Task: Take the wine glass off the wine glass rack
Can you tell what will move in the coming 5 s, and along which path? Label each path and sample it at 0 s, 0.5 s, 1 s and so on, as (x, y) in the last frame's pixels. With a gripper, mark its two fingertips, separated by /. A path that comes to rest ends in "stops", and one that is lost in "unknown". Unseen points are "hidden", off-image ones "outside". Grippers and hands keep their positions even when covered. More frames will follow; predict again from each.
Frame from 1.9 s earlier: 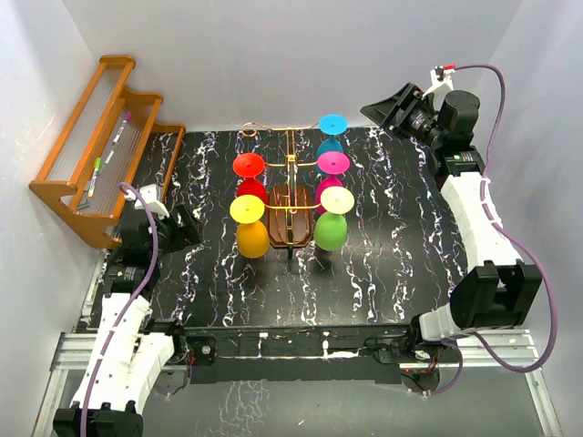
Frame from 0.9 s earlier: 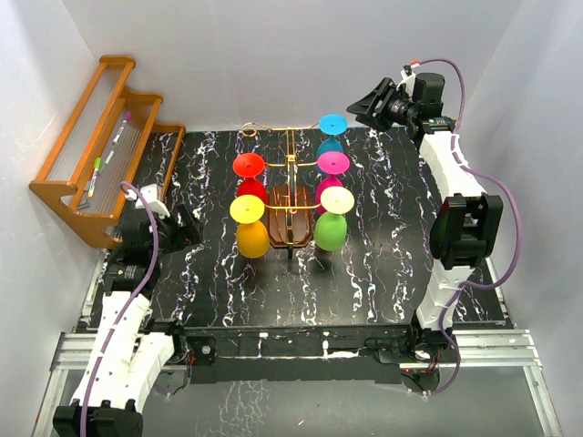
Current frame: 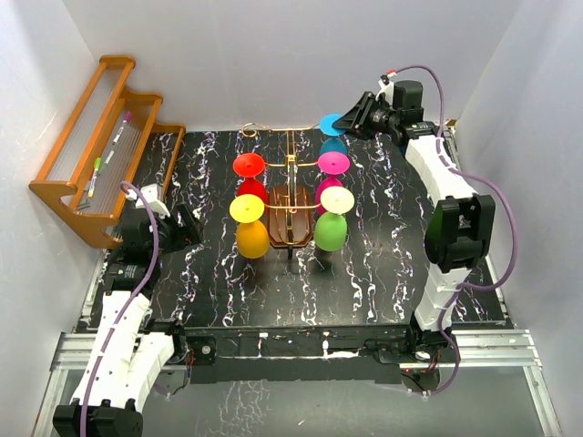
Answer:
robot's right gripper: (335, 124)/(339, 127) (344, 118)/(344, 119) (340, 123)/(340, 123) (350, 111)/(350, 111) (340, 114)/(340, 115) (340, 129)/(341, 129) (343, 127)/(343, 127) (340, 124)/(341, 124) (337, 124)/(337, 124) (334, 127)/(334, 127) (341, 122)/(341, 122)

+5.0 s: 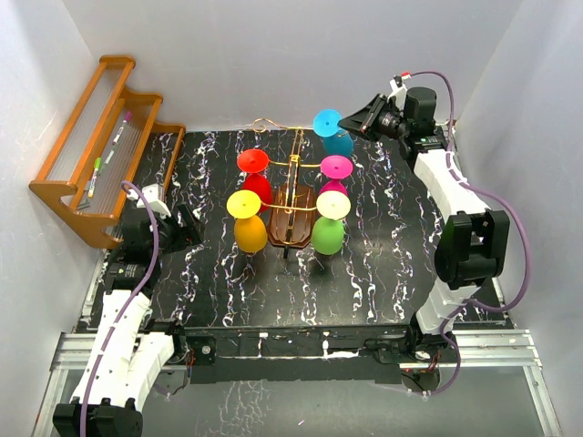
blue wine glass: (334, 137) (333, 137) (331, 139) (334, 148) (352, 147) (363, 134) (361, 122) (346, 118) (325, 154) (307, 186) (306, 184)
robot's left gripper: (180, 230)/(204, 224) (180, 230)/(204, 224) (180, 230)/(204, 224) (180, 231)/(204, 225) (180, 230)/(204, 224) (168, 180)/(194, 175) (224, 133)/(228, 136) (258, 148)/(256, 154) (271, 144)/(272, 148) (274, 149)/(274, 153) (271, 156)/(273, 161)
robot's right gripper: (340, 122)/(341, 122) (342, 121)/(343, 121) (339, 123)/(339, 124) (341, 140)/(341, 140) (359, 133)/(359, 134) (376, 126)/(377, 127) (374, 123)/(374, 123) (365, 117)/(365, 117) (328, 112)/(329, 111) (302, 121)/(302, 121) (303, 117)/(304, 117)

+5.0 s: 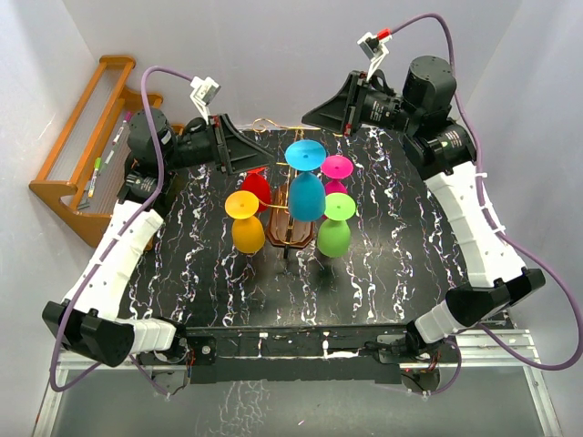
blue wine glass: (306, 184) (307, 185) (307, 185) (307, 185) (306, 179) (308, 158) (284, 144) (266, 173) (258, 207) (251, 229) (244, 244)
robot's left gripper: (271, 156)/(273, 161) (274, 163)/(276, 164) (275, 163)/(276, 162) (276, 162)/(278, 161) (276, 162)/(278, 161) (274, 161)/(276, 160) (263, 165)/(265, 167) (222, 201)/(230, 201) (213, 193)/(223, 192) (209, 216)/(221, 216) (214, 231)/(223, 230)
robot's right gripper: (303, 117)/(304, 116) (324, 115)/(338, 110) (320, 144)/(332, 139) (316, 148)/(324, 146) (315, 151)/(316, 151) (312, 144)/(312, 144) (295, 142)/(295, 141) (262, 222)/(262, 221) (266, 256)/(265, 255) (268, 267)/(268, 267) (267, 281)/(267, 281)

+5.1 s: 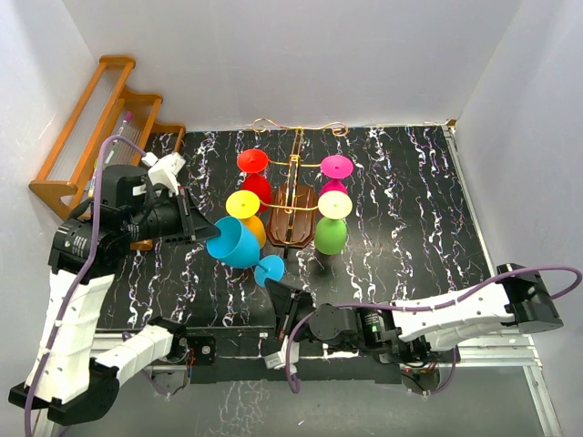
blue wine glass: (241, 248) (231, 208) (222, 100) (168, 142) (187, 176) (191, 178) stops
robot's left gripper: (219, 232)/(220, 232) (200, 200)/(200, 200) (190, 98)/(190, 98) (148, 135)/(148, 135) (169, 174)/(169, 174) (156, 177)/(179, 165) (158, 182)/(185, 173) (171, 199)/(178, 198) (179, 220)/(188, 218) (184, 222)/(193, 221) (185, 224)/(194, 223)
robot's right gripper: (266, 282)/(266, 282) (284, 281)/(273, 277) (299, 280)/(296, 268) (312, 283)/(315, 268) (308, 285)/(313, 270) (305, 281)/(313, 266) (285, 249)/(299, 233) (310, 76)/(334, 70) (367, 140)/(376, 148) (358, 152)/(365, 159) (351, 161)/(359, 168)

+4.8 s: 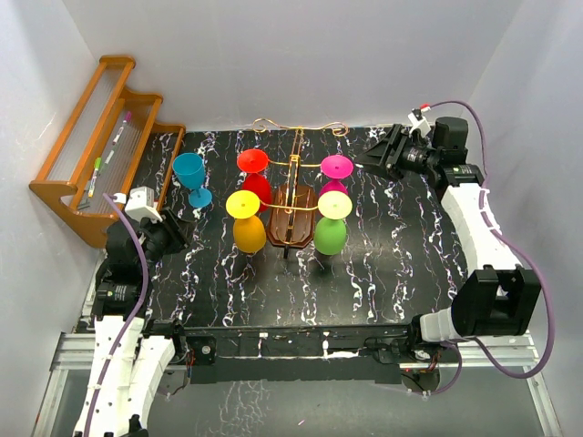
magenta wine glass: (335, 185) (339, 188) (344, 189) (350, 188) (350, 187) (350, 186) (351, 182) (348, 171) (339, 169) (335, 175) (341, 187)
robot's right gripper: (356, 159)/(363, 167) (335, 170)/(343, 176) (340, 164)/(344, 167) (345, 164)/(347, 165) (345, 164)/(350, 167) (349, 162)/(351, 164) (350, 160)/(351, 161) (343, 152)/(344, 152) (337, 151)/(337, 152) (334, 160)/(334, 161) (343, 174)/(343, 174)

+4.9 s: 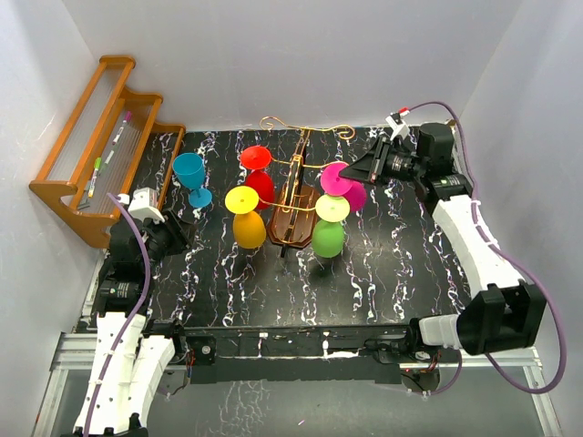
magenta wine glass: (344, 187) (322, 189) (299, 192) (278, 201) (273, 262) (260, 267) (243, 273) (212, 242) (191, 220) (185, 210) (180, 200)
robot's left gripper: (187, 226)/(196, 225) (187, 226)/(196, 225) (186, 220)/(195, 218) (176, 171)/(189, 167) (208, 220)/(218, 217) (218, 260)/(227, 256) (221, 267)/(227, 265) (190, 233)/(190, 233) (171, 212)/(171, 212) (157, 199)/(159, 197) (143, 196)/(158, 187)
robot's right gripper: (340, 172)/(341, 172) (362, 169)/(363, 169) (317, 166)/(317, 166) (276, 253)/(276, 252) (295, 293)/(294, 293) (284, 291)/(283, 291) (270, 295)/(269, 295) (274, 293)/(269, 291) (285, 294)/(280, 291) (290, 291)/(285, 286) (277, 286)/(271, 278)

